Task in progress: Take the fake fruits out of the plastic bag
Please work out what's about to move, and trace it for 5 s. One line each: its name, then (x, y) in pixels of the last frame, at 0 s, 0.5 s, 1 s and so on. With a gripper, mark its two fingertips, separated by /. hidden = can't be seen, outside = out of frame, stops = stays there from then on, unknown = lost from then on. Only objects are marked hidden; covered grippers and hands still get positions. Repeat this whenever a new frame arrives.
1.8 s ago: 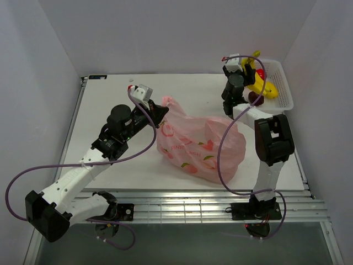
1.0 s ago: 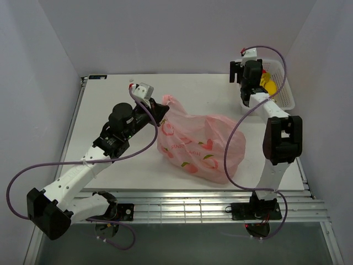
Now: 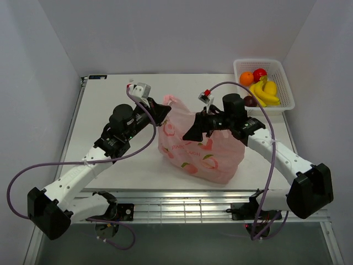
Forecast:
pink plastic bag with peach print: (200, 142) (202, 151) (206, 159) (208, 165) (206, 163) (203, 153) (198, 142) (197, 139) (196, 139) (197, 140) (198, 143)
yellow-green mango: hidden (193, 149) (200, 154) (203, 161) (202, 160) (198, 134) (232, 94) (243, 86) stops
robot's left gripper: (171, 107)/(171, 107) (173, 126)/(173, 126) (171, 134)/(171, 134) (172, 133)/(172, 133) (172, 131)/(172, 131) (171, 117)/(171, 117) (170, 100)/(170, 100) (167, 99)/(167, 99) (168, 101)/(168, 101) (169, 101)/(169, 101) (173, 108)/(173, 108)
robot's right gripper: (183, 137)/(189, 131) (190, 142)/(207, 139) (206, 156)/(224, 153) (216, 180)/(234, 175) (212, 176)/(225, 173) (188, 137)/(199, 129) (221, 86)/(236, 84) (251, 65)/(270, 67) (246, 65)/(264, 64) (203, 117)/(208, 103) (187, 134)/(198, 130)

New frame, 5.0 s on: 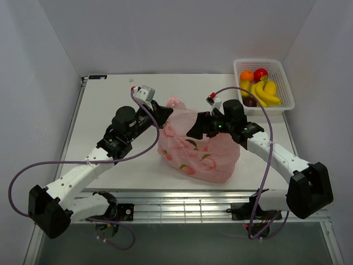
pink plastic bag with peach print: (198, 144) (196, 144) (197, 141) (193, 145) (194, 146) (196, 145) (197, 138) (192, 131) (185, 117) (182, 107) (176, 100)
robot's left gripper: (173, 109)/(173, 109) (179, 105)/(179, 105) (181, 110)/(181, 110) (178, 112)/(178, 112) (175, 112)/(175, 112) (171, 112)/(171, 112) (166, 108)/(166, 108) (162, 101)/(162, 101) (148, 77)/(148, 77) (136, 79)/(144, 77) (124, 65)/(141, 60)
robot's right gripper: (186, 134)/(197, 131) (180, 140)/(195, 137) (177, 145)/(191, 140) (177, 156)/(190, 148) (180, 154)/(192, 146) (190, 120)/(203, 112) (220, 81)/(237, 79) (250, 78)/(266, 80) (236, 78)/(253, 80) (227, 88)/(244, 89) (237, 92)/(256, 93)

